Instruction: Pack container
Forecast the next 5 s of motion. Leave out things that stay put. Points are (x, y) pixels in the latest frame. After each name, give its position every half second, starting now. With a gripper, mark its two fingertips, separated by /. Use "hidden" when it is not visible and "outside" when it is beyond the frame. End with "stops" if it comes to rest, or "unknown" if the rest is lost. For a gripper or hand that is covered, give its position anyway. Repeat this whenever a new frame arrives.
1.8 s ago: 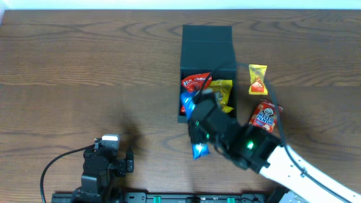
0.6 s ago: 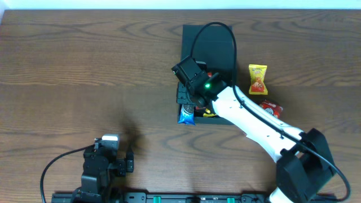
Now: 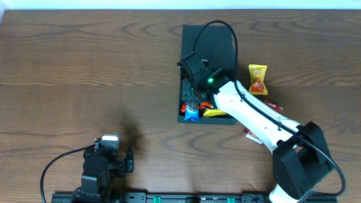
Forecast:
robot's right gripper: (190, 92)/(194, 93) (187, 93)/(191, 94) (190, 90)/(194, 90) (190, 91)/(194, 91) (180, 91)/(206, 92) (186, 85)/(214, 86) (222, 108)/(256, 112) (246, 123)/(274, 139) (261, 120)/(284, 139) (255, 116)/(278, 131) (252, 116)/(276, 130)

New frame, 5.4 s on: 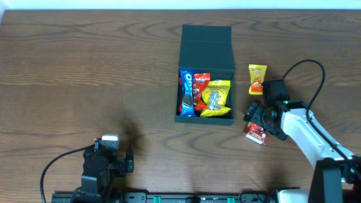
red Hello Panda box: (263, 122) (264, 123) (265, 123) (265, 123) (267, 121) (256, 109) (235, 98) (214, 94) (208, 93) stops
robot's right gripper: (251, 118)/(275, 130) (253, 121)/(272, 132) (256, 123)/(269, 130) (257, 124)/(268, 129) (260, 124)/(267, 128) (257, 115)/(265, 119) (221, 97)/(231, 99) (204, 97)/(215, 98) (200, 95)/(211, 96) (197, 96)/(213, 97) (193, 93)/(219, 93)

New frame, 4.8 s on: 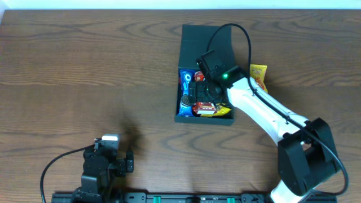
robot's right gripper: (192, 96)/(218, 97) (195, 82)/(224, 83) (171, 98)/(192, 86) (182, 111)/(194, 99) (185, 108)/(195, 95) (184, 109)/(192, 97) (184, 109)/(192, 97) (185, 106)/(194, 94) (185, 106)/(193, 94) (193, 99)/(207, 82) (253, 95)/(280, 101)

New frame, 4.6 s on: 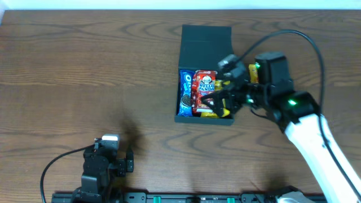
small yellow and orange snack packet: (258, 80) (258, 80) (258, 80) (258, 80) (258, 80) (258, 80) (254, 81) (252, 81) (258, 76) (234, 79) (226, 88)
robot's right gripper: (201, 98)/(220, 84) (258, 91)/(284, 100) (257, 79)/(283, 86) (249, 77)/(274, 80) (245, 80)/(269, 82) (245, 81)/(264, 82) (250, 82)/(258, 83) (249, 83)/(253, 84) (254, 80)/(257, 80) (231, 80)/(233, 80) (223, 94)/(225, 95)

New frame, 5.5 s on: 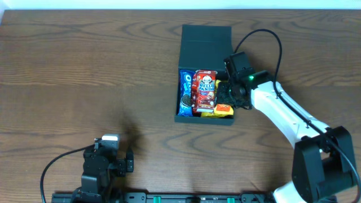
robot's left gripper: (101, 144)/(129, 146) (101, 144)/(129, 146) (101, 144)/(129, 146) (101, 144)/(129, 146) (101, 144)/(129, 146) (101, 143)/(129, 146) (115, 134)/(141, 136) (118, 119)/(145, 123) (120, 109)/(148, 114) (139, 62)/(165, 63) (125, 44)/(143, 33)
robot's right gripper: (219, 98)/(229, 99) (210, 93)/(235, 97) (205, 83)/(231, 86) (183, 99)/(207, 94) (213, 102)/(243, 97) (227, 110)/(259, 107) (228, 110)/(261, 107) (230, 110)/(262, 107) (230, 109)/(262, 107) (232, 108)/(265, 106) (235, 107)/(268, 105)

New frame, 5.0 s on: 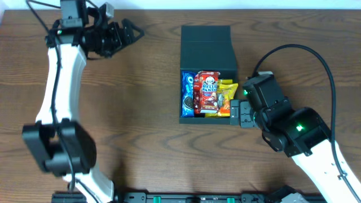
dark green box with hinged lid: (208, 75) (208, 75) (208, 75) (208, 75) (208, 75) (210, 75) (211, 74) (213, 71) (215, 74) (213, 85) (210, 99)
robot's left gripper: (125, 44)/(143, 33) (151, 25)/(163, 9) (173, 44)/(184, 29) (175, 49)/(188, 34) (182, 53)/(196, 40) (190, 51)/(204, 39) (191, 51)/(205, 44) (194, 41)/(210, 38) (191, 42)/(210, 46) (183, 58)/(205, 63) (174, 70)/(200, 80)

